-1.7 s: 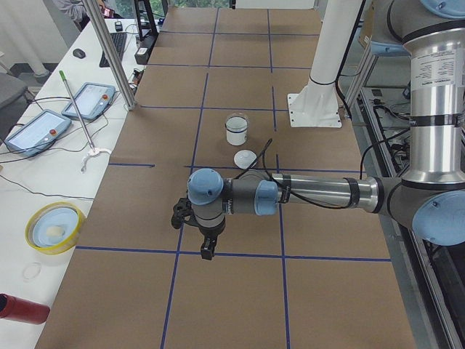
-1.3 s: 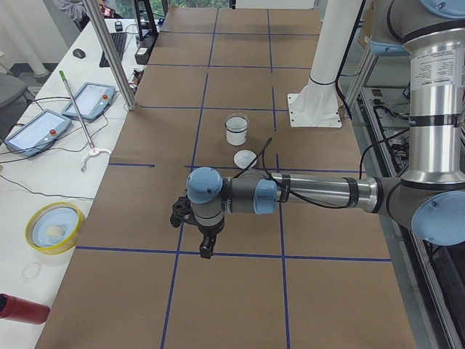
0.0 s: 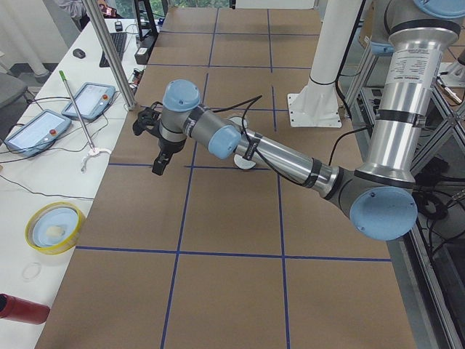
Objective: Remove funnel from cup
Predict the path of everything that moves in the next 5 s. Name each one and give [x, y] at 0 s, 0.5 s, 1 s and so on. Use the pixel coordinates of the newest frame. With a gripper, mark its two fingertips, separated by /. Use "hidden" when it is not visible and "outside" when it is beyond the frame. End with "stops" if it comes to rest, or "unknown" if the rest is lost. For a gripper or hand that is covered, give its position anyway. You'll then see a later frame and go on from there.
clear glass funnel: [237, 122] [237, 122] [237, 122] [237, 122] [237, 120] [237, 119] [233, 117] [213, 113] [193, 109] [174, 126] [169, 135]
robot's left gripper: [160, 173]/[173, 153] [192, 126]/[198, 109] [216, 110]/[218, 97] [232, 116]/[233, 105] [237, 118]/[238, 109] [238, 116]/[238, 115] [238, 107]/[238, 107] [224, 92]/[224, 91] [189, 97]/[189, 96] [168, 119]/[167, 118] [165, 128]/[164, 128]

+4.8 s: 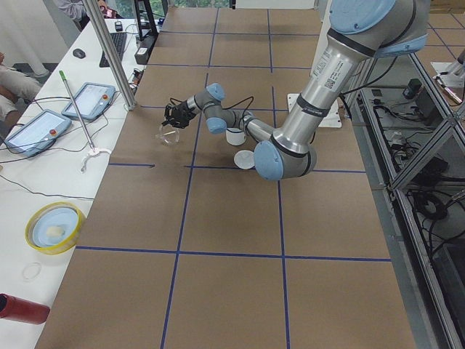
robot's left gripper: [164, 125]/[164, 125] [167, 131]/[164, 127] [174, 127]/[167, 112] [192, 131]/[193, 113] [207, 141]/[214, 125] [225, 155]/[231, 140] [241, 159]/[244, 145] [244, 160]/[247, 148] [244, 161]/[247, 149] stops

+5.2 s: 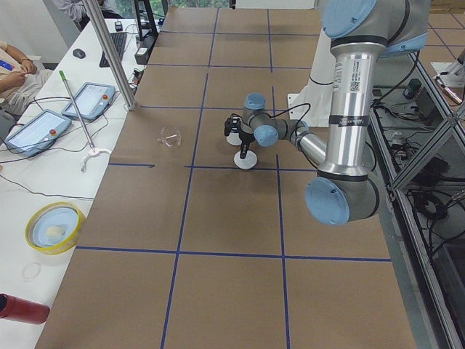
round white lid: [246, 159] [246, 159] [246, 159] [242, 145] [238, 130] [235, 116] [237, 118] [239, 119] stops
robot's left gripper: [243, 159]/[245, 152] [243, 159]/[245, 153] [244, 158]/[245, 153] [241, 147]/[242, 142] [234, 121]/[235, 116] [232, 115]/[233, 110] [233, 118]/[234, 113] stops

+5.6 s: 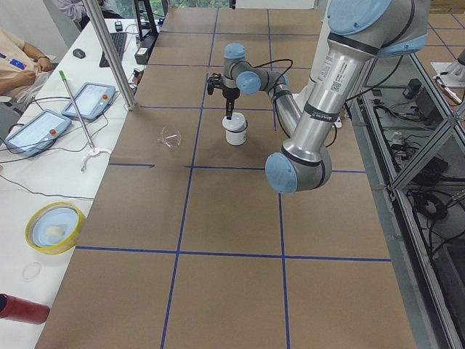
robot's left gripper: [229, 120]/[230, 115] [229, 120]/[230, 115] [230, 120]/[230, 115] [230, 120]/[231, 115] [230, 120]/[231, 115] [230, 121]/[231, 111] [224, 123]/[229, 110] [195, 153]/[208, 139] [190, 225]/[205, 204] [200, 263]/[211, 236] [200, 263]/[211, 237]

